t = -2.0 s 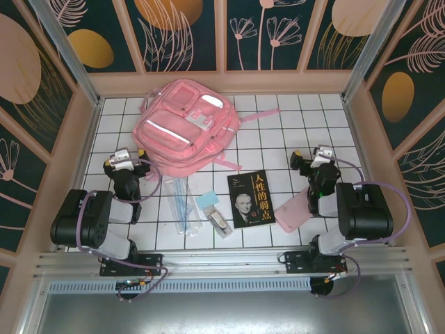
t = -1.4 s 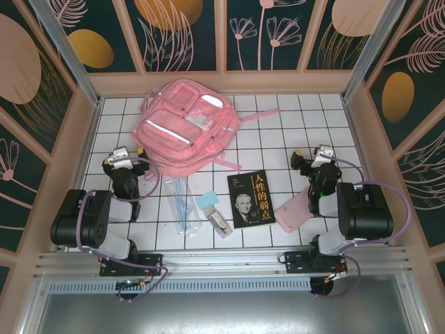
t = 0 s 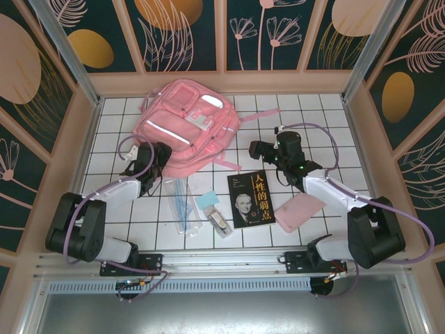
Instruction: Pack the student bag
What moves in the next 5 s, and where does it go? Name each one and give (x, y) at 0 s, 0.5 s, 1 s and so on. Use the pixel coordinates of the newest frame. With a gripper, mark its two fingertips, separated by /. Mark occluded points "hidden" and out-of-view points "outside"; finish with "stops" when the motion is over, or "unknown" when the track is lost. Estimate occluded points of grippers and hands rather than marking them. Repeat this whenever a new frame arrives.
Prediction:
robot's left gripper: (154, 167)/(164, 150) (161, 158)/(161, 157) (159, 148)/(159, 147) (160, 145)/(160, 144) (159, 140)/(159, 139) (159, 140)/(159, 139) (159, 143)/(159, 142) (160, 143)/(161, 143) (164, 138)/(164, 137) (165, 137)/(165, 137) (167, 144)/(167, 144)
robot's right gripper: (255, 145)/(277, 149) (246, 151)/(264, 151) (228, 151)/(236, 149) (225, 152)/(232, 150) (223, 151)/(230, 149) (223, 152)/(227, 151) (228, 153)/(228, 153) (230, 151)/(230, 151) (226, 147)/(229, 146) (222, 143)/(225, 143) (227, 142)/(227, 142)

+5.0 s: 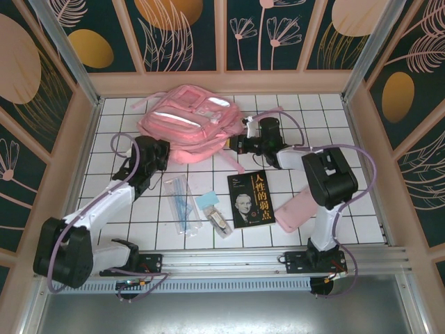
pink backpack: (191, 123) (200, 126) (208, 128) (212, 127) (220, 123) (220, 121) (220, 122) (218, 120) (238, 116) (226, 121) (224, 121)
robot's left gripper: (167, 145)/(167, 144) (172, 147)/(172, 146) (173, 144)/(173, 144) (175, 139)/(175, 139) (183, 132)/(183, 132) (183, 130)/(184, 130) (183, 136)/(184, 135) (183, 136)/(183, 135) (190, 120)/(198, 107) (186, 141)/(197, 128) (188, 159)/(200, 146)
robot's right gripper: (227, 142)/(227, 142) (223, 155)/(224, 155) (222, 169)/(222, 168) (211, 159)/(211, 159) (215, 167)/(227, 167) (239, 149)/(255, 158) (235, 144)/(241, 159) (240, 144)/(240, 144) (239, 141)/(239, 141) (228, 149)/(230, 153) (213, 160)/(214, 162)

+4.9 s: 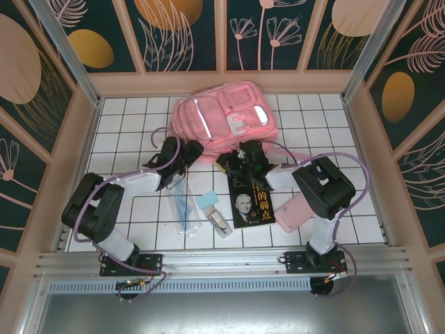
robot's left gripper: (187, 161)/(199, 147) (194, 145)/(208, 138) (210, 160)/(222, 162) (211, 161)/(220, 164) (216, 164)/(219, 164) (218, 165)/(219, 165) (223, 164)/(224, 164) (228, 158)/(228, 158) (226, 160)/(227, 160) (217, 157)/(218, 157) (219, 153)/(219, 153)
robot's right gripper: (217, 161)/(218, 163) (236, 141)/(243, 147) (251, 147)/(259, 155) (249, 146)/(258, 155) (250, 146)/(258, 154) (237, 150)/(244, 159) (232, 150)/(238, 160) (235, 157)/(241, 170) (234, 155)/(234, 156) (240, 155)/(240, 155) (241, 150)/(241, 150)

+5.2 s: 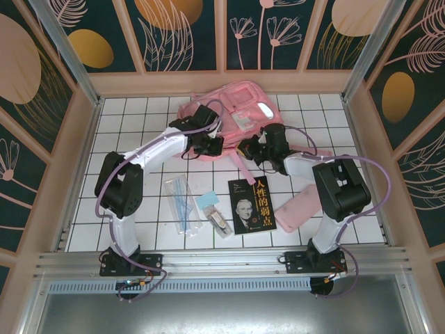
pink backpack: (229, 120) (227, 121) (227, 120) (227, 120) (228, 121) (229, 121) (234, 122) (238, 123) (236, 123) (224, 128) (224, 128)
robot's left gripper: (217, 152)/(218, 152) (211, 155)/(211, 155) (214, 151)/(215, 151) (218, 152)/(219, 152) (220, 152)/(220, 152) (222, 156)/(222, 156) (211, 156)/(211, 156) (185, 147)/(186, 147) (209, 156)/(209, 156) (245, 157)/(246, 157) (254, 148)/(254, 148)
robot's right gripper: (238, 147)/(239, 147) (236, 152)/(236, 152) (243, 144)/(246, 149) (236, 136)/(240, 143) (228, 148)/(233, 157) (230, 142)/(235, 151) (233, 151)/(233, 152) (243, 150)/(243, 151) (257, 138)/(257, 139) (263, 119)/(275, 131) (265, 144)/(276, 159)

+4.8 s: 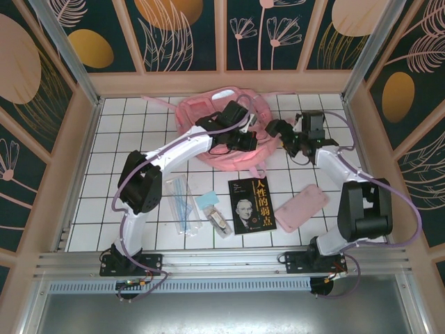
pink backpack: (226, 128) (221, 128) (219, 126) (222, 125) (228, 125) (242, 120) (242, 120) (242, 119) (242, 121) (242, 123) (241, 125)
robot's left gripper: (254, 146)/(254, 146) (247, 157)/(247, 157) (233, 164)/(233, 164) (192, 154)/(192, 154) (212, 151)/(212, 151) (256, 142)/(256, 142) (255, 153)/(256, 153) (216, 149)/(217, 148) (190, 140)/(201, 137) (207, 162)/(219, 159) (222, 185)/(234, 182)
robot's right gripper: (267, 129)/(280, 143) (255, 145)/(260, 154) (256, 148)/(256, 148) (263, 144)/(263, 144) (267, 127)/(272, 138) (271, 134)/(281, 151) (264, 145)/(269, 154) (264, 149)/(264, 149) (256, 141)/(262, 151) (256, 161)/(269, 169) (262, 190)/(275, 195)

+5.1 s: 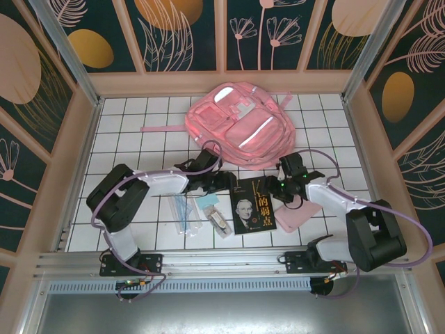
black paperback book: (252, 205) (250, 205) (250, 204) (250, 204) (250, 204) (249, 202) (247, 195) (246, 188) (245, 183) (248, 186) (251, 190)
robot's left gripper: (223, 187)/(235, 184) (227, 188)/(238, 185) (227, 187)/(238, 184) (228, 187)/(238, 184) (228, 187)/(239, 184) (228, 187)/(239, 184) (227, 186)/(239, 183) (212, 167)/(229, 164) (225, 170)/(235, 166) (233, 181)/(239, 174) (239, 181)/(245, 174)
robot's right gripper: (260, 190)/(273, 195) (253, 190)/(263, 193) (252, 190)/(259, 192) (244, 188)/(254, 193) (240, 189)/(250, 194) (233, 192)/(243, 196) (243, 187)/(247, 188) (245, 175)/(245, 175) (243, 157)/(243, 157) (254, 176)/(255, 177) (264, 186)/(264, 186)

